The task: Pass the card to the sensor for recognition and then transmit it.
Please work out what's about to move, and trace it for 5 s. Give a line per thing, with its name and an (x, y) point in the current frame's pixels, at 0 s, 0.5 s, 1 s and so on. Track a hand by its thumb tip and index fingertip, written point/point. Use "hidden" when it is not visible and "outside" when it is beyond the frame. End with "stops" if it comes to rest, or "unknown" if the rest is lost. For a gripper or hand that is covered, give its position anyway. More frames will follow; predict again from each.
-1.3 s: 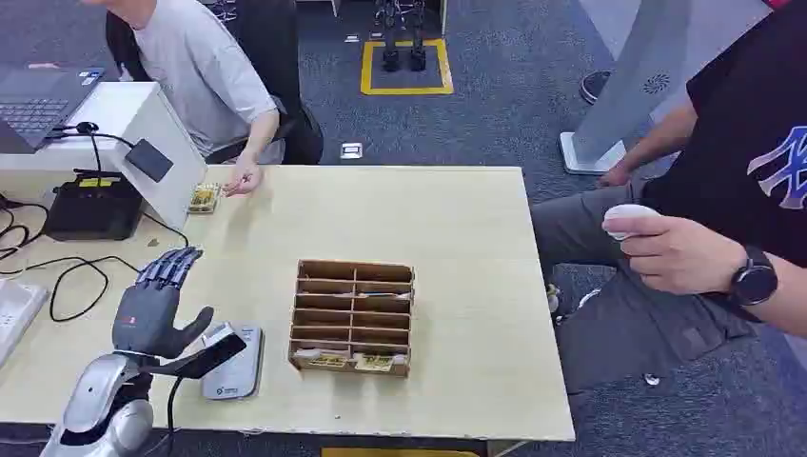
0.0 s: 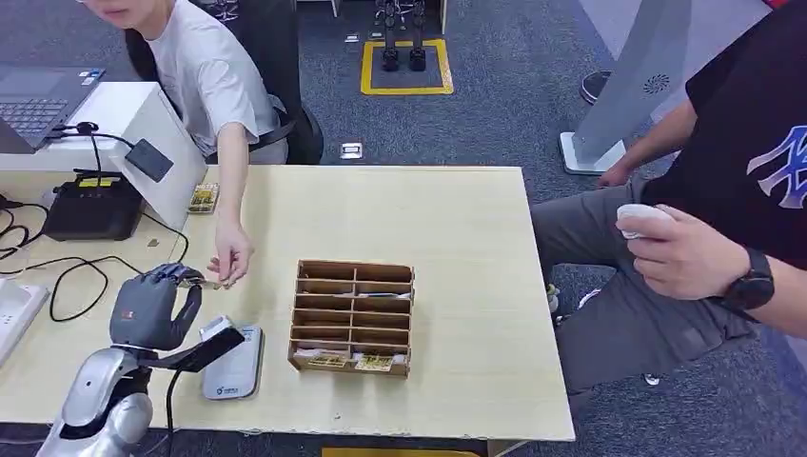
yellow printed card: (206, 283) (228, 307) (212, 334) (187, 361) (207, 347) (228, 332) (154, 206) (137, 181) (153, 188) (191, 195) (198, 200)
grey card reader: (232, 362) (232, 362) (223, 370) (212, 379) stops
robot hand: (197, 287)/(202, 278) (215, 308)/(219, 294) (199, 335)/(206, 319) (175, 364)/(187, 346) (197, 347)/(204, 331) (218, 329)/(222, 316) (141, 209)/(138, 194) (128, 187)/(121, 172) (153, 198)/(139, 176) (192, 287)/(185, 214) (232, 390)/(251, 316)
human hand on the left: (222, 279)/(226, 285) (208, 226)/(215, 239) (206, 200)/(213, 219) (206, 179)/(212, 206) (206, 179)/(211, 204) (207, 178)/(211, 202) (189, 156)/(194, 190) (154, 185)/(153, 196) (168, 198)/(169, 205) (201, 190)/(203, 202) (204, 185)/(207, 201)
human hand with wristwatch on the right: (656, 207)/(617, 223) (648, 241)/(618, 258) (645, 249)/(615, 266) (643, 250)/(612, 268) (646, 187)/(611, 199) (649, 125)/(610, 130) (583, 144)/(547, 152) (593, 142)/(554, 148) (733, 132)/(690, 140) (779, 157)/(742, 166) (747, 168)/(714, 175)

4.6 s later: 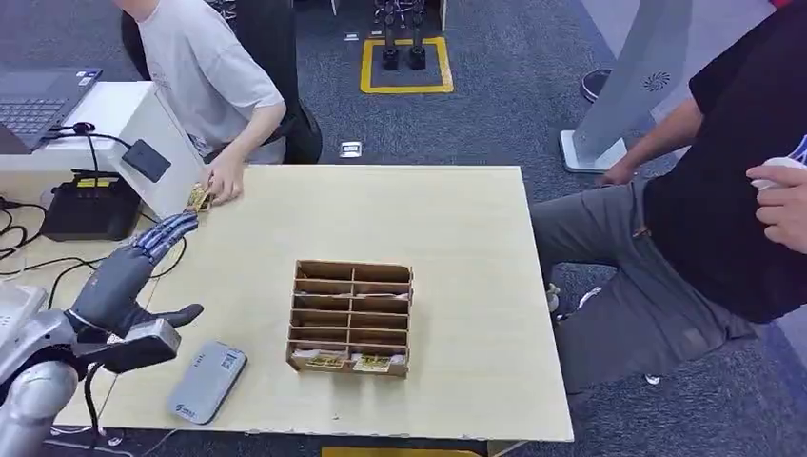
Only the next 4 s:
yellow printed card: (328, 360) (328, 360) (328, 360) (328, 360) (328, 360) hidden hidden hidden (148, 173)
yellow printed card: (373, 362) (373, 362) (373, 362) (373, 362) (372, 364) (365, 375) (358, 386) (355, 390) (353, 390)
wooden card organizer: (352, 317) (352, 317) (352, 317) (352, 317) (351, 318) (347, 326) (342, 334) stops
robot hand: (200, 308)/(195, 223) (240, 410)/(265, 340) (271, 403)/(296, 334) (303, 396)/(328, 329) (326, 388)/(350, 327) (317, 379)/(336, 338) (308, 370)/(321, 350) (250, 303)/(256, 288) (159, 199)/(156, 176)
human hand on the left: (208, 188)/(211, 201) (203, 184)/(206, 201) (203, 184)/(206, 201) (203, 184)/(206, 201) (203, 184)/(206, 201) (203, 184)/(206, 201) (203, 184)/(206, 201) (184, 175)/(192, 195) (153, 159)/(169, 185)
human hand with wristwatch on the right: (782, 164)/(746, 173) (739, 169)/(706, 175) (718, 175)/(686, 183) (697, 181)/(667, 191) (690, 176)/(661, 188) (738, 130)/(713, 142) (785, 83)/(765, 95) (738, 88)/(714, 102) (627, 126)/(595, 144)

